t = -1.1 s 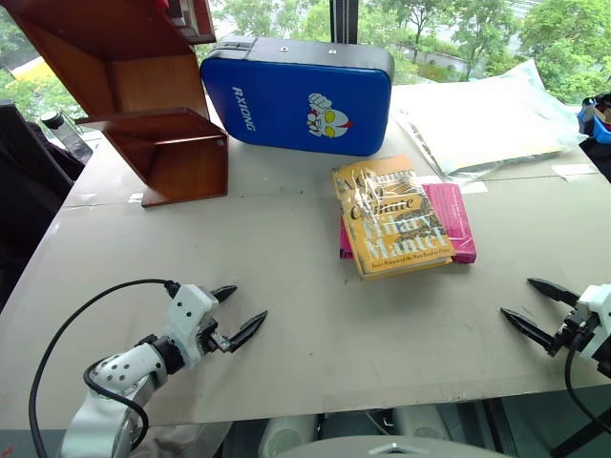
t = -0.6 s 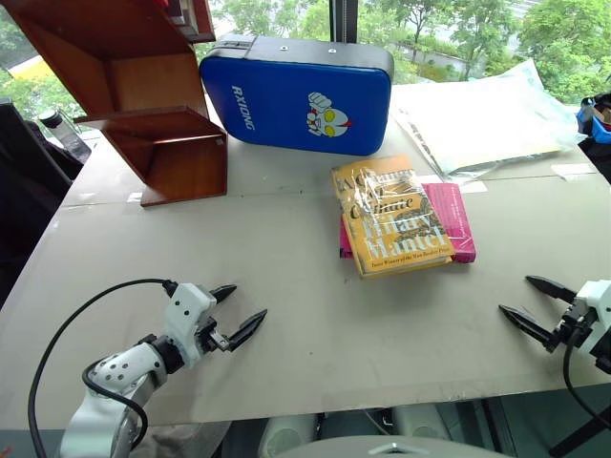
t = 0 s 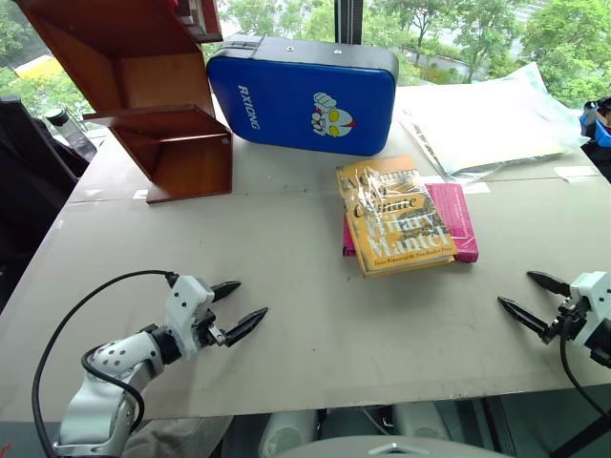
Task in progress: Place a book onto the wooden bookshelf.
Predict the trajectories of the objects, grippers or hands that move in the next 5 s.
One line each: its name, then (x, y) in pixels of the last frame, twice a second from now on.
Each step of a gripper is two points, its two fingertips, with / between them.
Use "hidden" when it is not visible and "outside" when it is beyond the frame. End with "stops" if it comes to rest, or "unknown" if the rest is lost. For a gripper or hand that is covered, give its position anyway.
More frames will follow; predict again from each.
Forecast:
orange book: (394, 217) (394, 217) (386, 218) (369, 224) (352, 233) (338, 239) (332, 241) (336, 239) (336, 239) (338, 243) (274, 178)
pink book: (409, 223) (409, 223) (401, 222) (385, 225) stops
left gripper: (242, 282)/(268, 307) (253, 225)/(278, 256) (250, 217)/(273, 254) (247, 224)/(269, 263) (246, 230)/(268, 269) (242, 237)/(264, 274) (235, 244)/(259, 278) (297, 274)/(304, 267) (315, 256)/(324, 246) (316, 258)/(322, 253) (256, 194)/(260, 185)
right gripper: (526, 272)/(497, 297) (540, 185)/(496, 206) (487, 172)/(468, 183) (452, 182)/(440, 189) (418, 194)/(410, 198) (381, 209)/(375, 212) (374, 211)/(369, 214) (428, 218)/(423, 229) (492, 238)/(480, 291) (496, 228)/(487, 287) (467, 175)/(457, 226)

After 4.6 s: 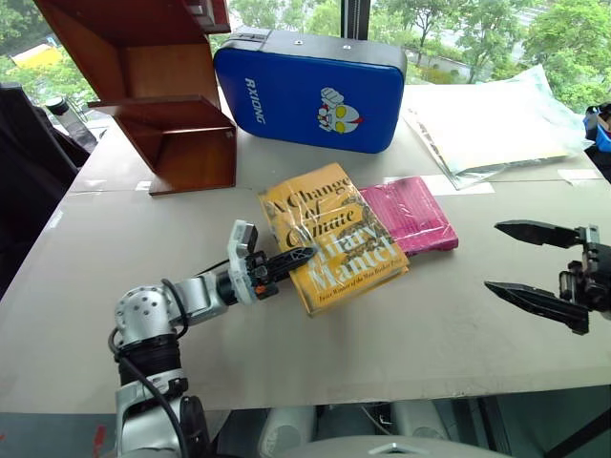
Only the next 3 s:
orange book: (333, 238) (259, 164) (185, 90) (148, 74) (155, 80) (155, 85) (147, 94)
left gripper: (312, 255)/(318, 250) (242, 178)/(245, 169) (171, 102)/(172, 88) (137, 85)/(137, 65) (135, 77)/(143, 66) (188, 135)/(213, 149) (276, 258)/(307, 278)
right gripper: (494, 225)/(484, 282) (461, 162)/(451, 212) (428, 100)/(417, 141) (414, 78)/(398, 113) (429, 108)/(405, 138) (472, 185)/(446, 212) (501, 247)/(473, 274)

